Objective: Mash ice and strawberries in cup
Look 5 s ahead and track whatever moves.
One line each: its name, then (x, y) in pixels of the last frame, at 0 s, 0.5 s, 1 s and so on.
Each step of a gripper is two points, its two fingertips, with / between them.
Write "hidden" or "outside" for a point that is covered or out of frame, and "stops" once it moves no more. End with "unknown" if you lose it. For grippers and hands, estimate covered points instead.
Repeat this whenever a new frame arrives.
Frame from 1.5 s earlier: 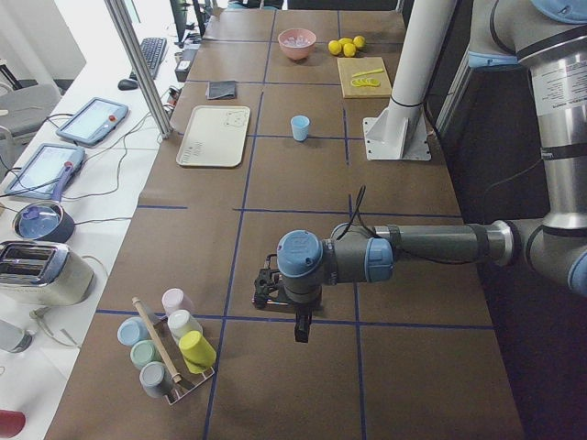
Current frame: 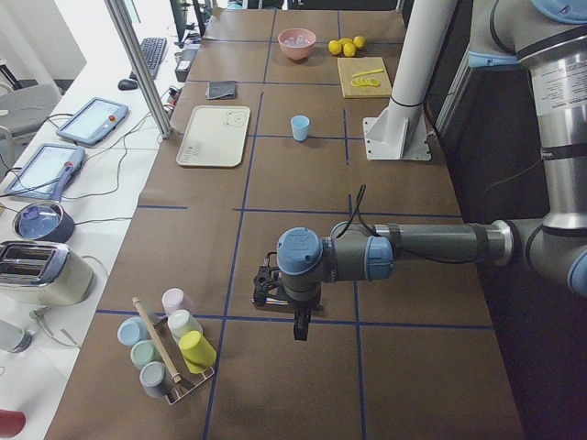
ice cube: (292, 43) (292, 43) (292, 43) (292, 43) (292, 43) (292, 43) (291, 43) (285, 38) (283, 43) (290, 68) (298, 92)
robot's right gripper: (300, 10)/(295, 3) (297, 24)/(293, 18) (292, 35)/(288, 28) (290, 42)/(285, 34) (291, 44)/(287, 37) (291, 45)/(288, 38) (290, 45)/(289, 41) (286, 41)/(285, 38) (277, 29)/(276, 27) (278, 52)/(277, 50) (293, 93)/(293, 91)

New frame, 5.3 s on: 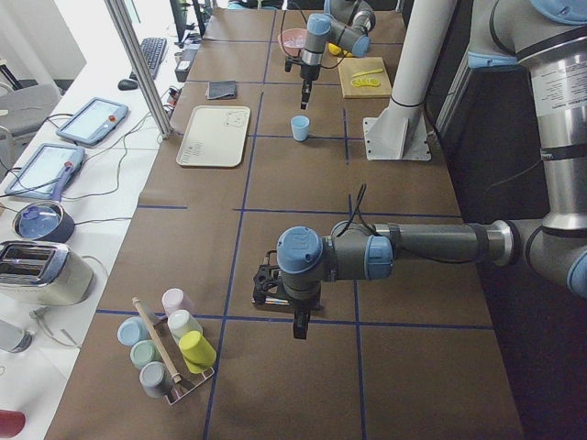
robot's right gripper: (302, 110)/(302, 108) (303, 118)/(303, 115) (300, 119)/(300, 116) (301, 122)/(302, 111) (295, 113)/(294, 102) (289, 80)/(285, 71) (292, 48)/(285, 40) (297, 38)/(290, 30) (299, 39)/(294, 32) (299, 43)/(294, 37) (297, 45)/(293, 40)

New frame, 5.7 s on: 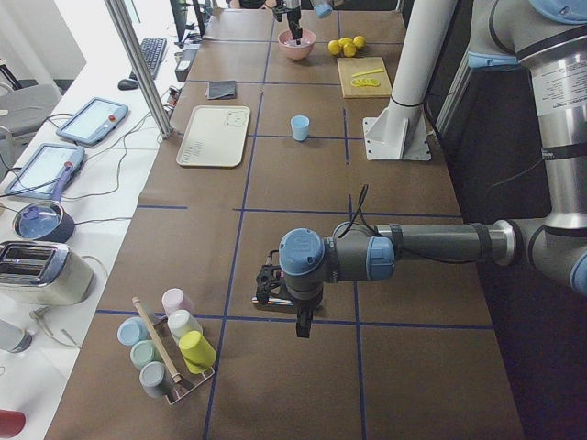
ice cube: (299, 44) (299, 44) (298, 44) (297, 52) (295, 63) (293, 74) (298, 93) (303, 111) (300, 116) hidden hidden
robot's right gripper: (298, 45)/(294, 41) (298, 46)/(295, 42) (297, 45)/(296, 44) (296, 44)/(294, 42) (288, 41)/(287, 39) (289, 69)/(289, 67) (300, 100)/(300, 97) (303, 112)/(304, 109) (299, 116)/(300, 113) (301, 121)/(303, 113) (299, 115)/(300, 103)

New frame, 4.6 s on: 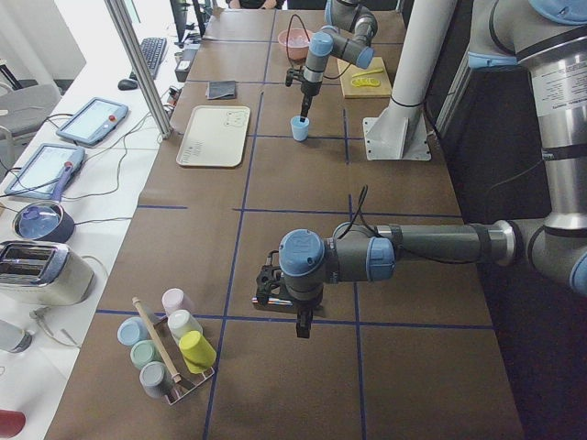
robot's right gripper: (301, 121)/(304, 111) (298, 108)/(299, 97) (299, 77)/(296, 66) (302, 53)/(296, 44) (304, 40)/(296, 31) (305, 38)/(297, 29) (305, 40)/(298, 32) (302, 42)/(296, 34) (303, 43)/(298, 37) stops

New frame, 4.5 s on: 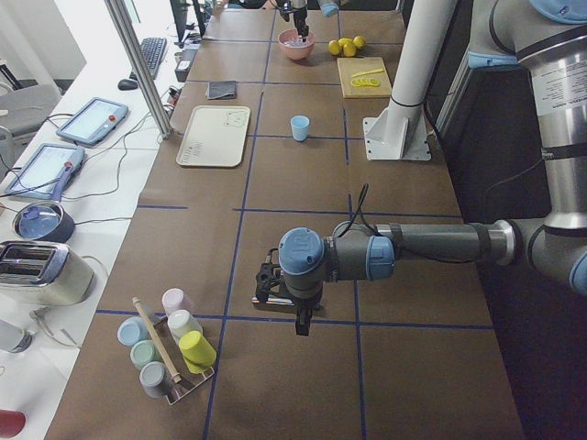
ice cube: (305, 42) (301, 39) (294, 36) (289, 48) (291, 76) (297, 97) (302, 115) (302, 120) hidden hidden hidden
robot's right gripper: (304, 43)/(299, 38) (301, 41)/(299, 39) (293, 34)/(292, 32) (286, 49)/(285, 46) (291, 77)/(291, 75) (296, 101)/(297, 99) (302, 115)/(303, 113) (302, 120)/(303, 117) (301, 123)/(304, 113) (301, 123)/(304, 111) (287, 107)/(288, 95)

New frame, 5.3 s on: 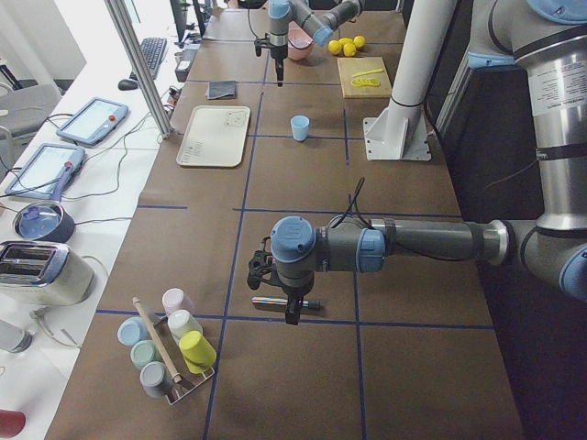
small strawberry: hidden hidden hidden hidden hidden hidden hidden hidden (284, 248) (284, 244) (281, 209)
robot's left gripper: (295, 317)/(302, 284) (275, 306)/(284, 275) (267, 300)/(278, 269) (265, 286)/(278, 257) (272, 259)/(280, 232) (281, 249)/(285, 225) (283, 254)/(285, 232) (281, 250)/(283, 229) (283, 251)/(285, 232) (284, 246)/(285, 238) (280, 226)/(281, 218)
robot's right gripper: (279, 87)/(278, 76) (284, 51)/(280, 41) (297, 20)/(292, 12) (313, 3)/outside stops

